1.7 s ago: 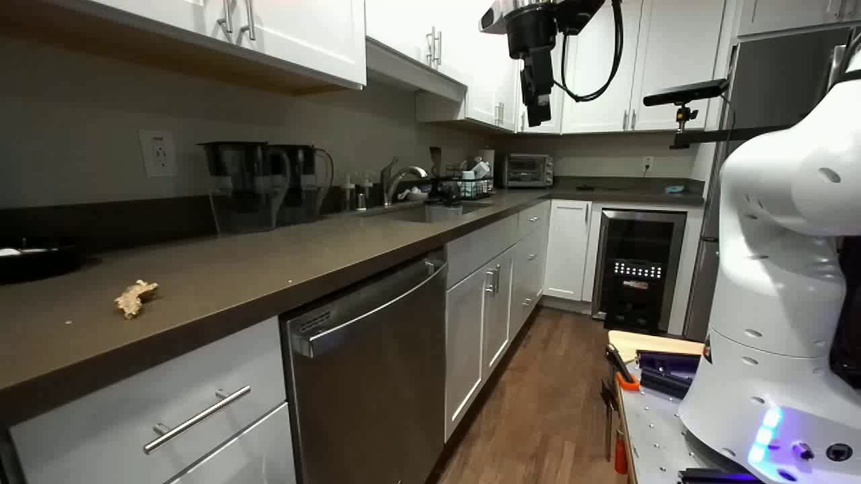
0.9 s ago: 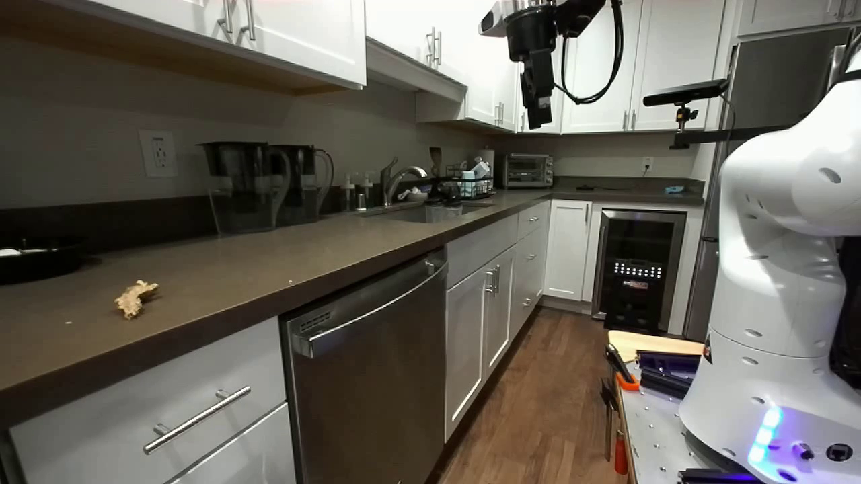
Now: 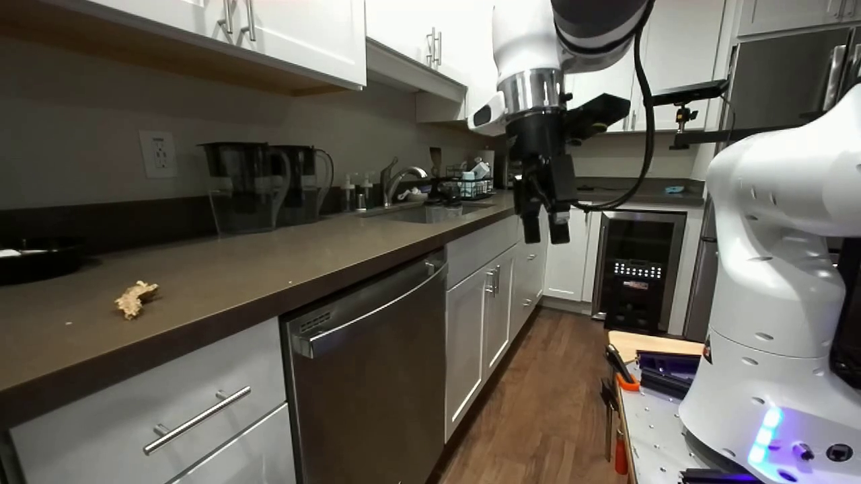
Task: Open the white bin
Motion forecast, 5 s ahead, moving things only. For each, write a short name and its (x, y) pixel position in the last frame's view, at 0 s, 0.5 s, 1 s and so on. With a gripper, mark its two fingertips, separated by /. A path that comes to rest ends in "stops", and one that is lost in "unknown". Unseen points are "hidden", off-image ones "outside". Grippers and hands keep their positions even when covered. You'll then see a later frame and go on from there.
gripper: (535, 242)/(559, 243) (495, 331)/(525, 346) (492, 446)/(532, 471) outside outside outside outside outside outside outside outside

